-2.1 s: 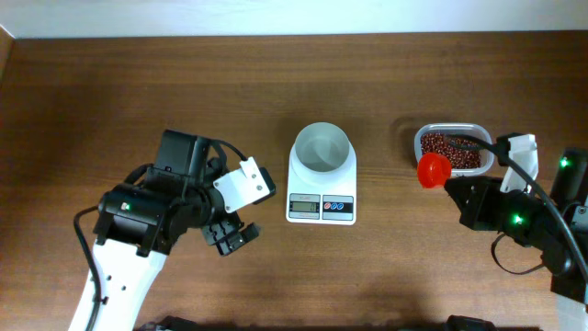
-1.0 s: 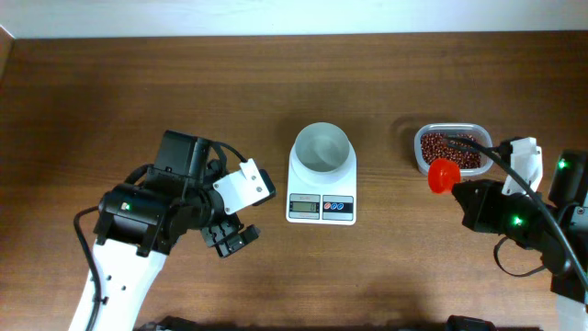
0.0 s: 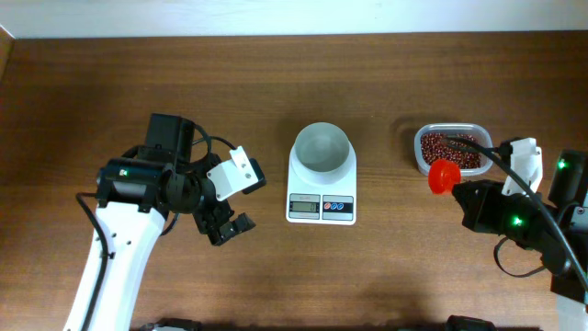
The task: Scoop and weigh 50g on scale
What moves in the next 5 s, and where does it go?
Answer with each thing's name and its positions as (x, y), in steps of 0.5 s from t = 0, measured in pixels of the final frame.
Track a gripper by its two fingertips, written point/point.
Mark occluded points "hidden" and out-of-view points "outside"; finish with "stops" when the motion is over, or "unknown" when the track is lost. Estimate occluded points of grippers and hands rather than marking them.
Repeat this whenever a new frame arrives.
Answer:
red measuring scoop: (446, 177) (467, 177) (472, 157) (472, 152) (473, 152) (474, 151) hidden hidden (455, 153) stops
robot's right gripper: (455, 189)/(455, 189) (471, 187)/(471, 187) (475, 163)/(476, 163) (477, 155)/(478, 155) (477, 160)/(478, 160) (474, 154)/(474, 155) (477, 152)/(477, 152) (448, 153)/(448, 153) (452, 152)/(452, 152) (451, 151)/(451, 151) (458, 151)/(458, 151)

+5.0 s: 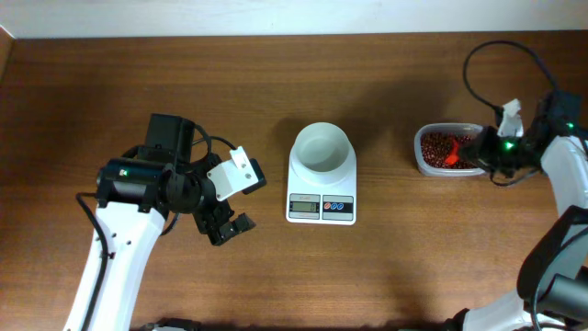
red measuring scoop: (454, 153) (468, 150) (473, 147) (460, 138) (395, 136) (363, 136) (339, 133) stops
robot's right gripper: (458, 151)/(458, 151) (479, 151)/(479, 151) (495, 155)/(495, 155) (488, 144)/(488, 144) (415, 138)/(415, 138) (380, 143)/(380, 143) (357, 131)/(357, 131) (351, 135)/(351, 135) stops

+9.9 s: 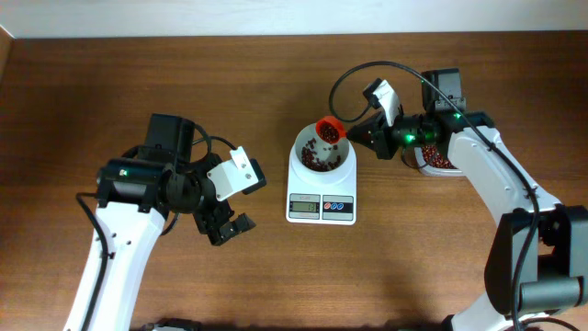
red measuring scoop: (332, 131) (331, 130) (330, 130) (331, 129) (335, 125) (338, 126) (333, 135) (334, 128) (390, 114) (446, 131) hidden
robot's right gripper: (348, 133)/(348, 133) (346, 131)/(346, 131) (347, 133)/(347, 133) (346, 133)/(347, 132) (349, 131)/(349, 131) (351, 134)/(351, 134) (345, 141)/(345, 141) (335, 146)/(336, 146) (434, 107)/(435, 107) (460, 137)/(460, 137) (471, 140)/(471, 140)

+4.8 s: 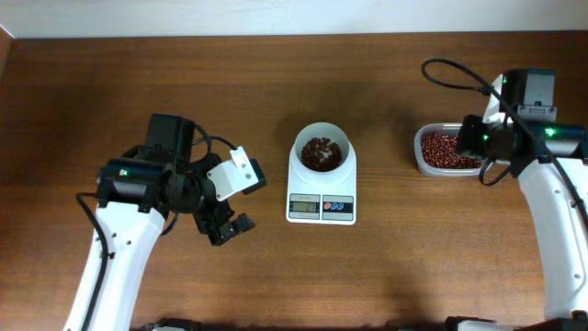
red measuring scoop: hidden (465, 143) (445, 148) (441, 146) (438, 142) (468, 147) (443, 131) (358, 130) (339, 129) (339, 126) (331, 127)
robot's right gripper: (470, 139)/(470, 139) (472, 143)/(473, 143) (446, 148)/(446, 148) (452, 143)/(452, 143) (451, 141)/(451, 141) (482, 149)/(482, 149) (459, 135)/(459, 135) (378, 131)/(378, 131) (358, 128)/(358, 128) (356, 128)/(356, 128) (347, 131)/(347, 131)

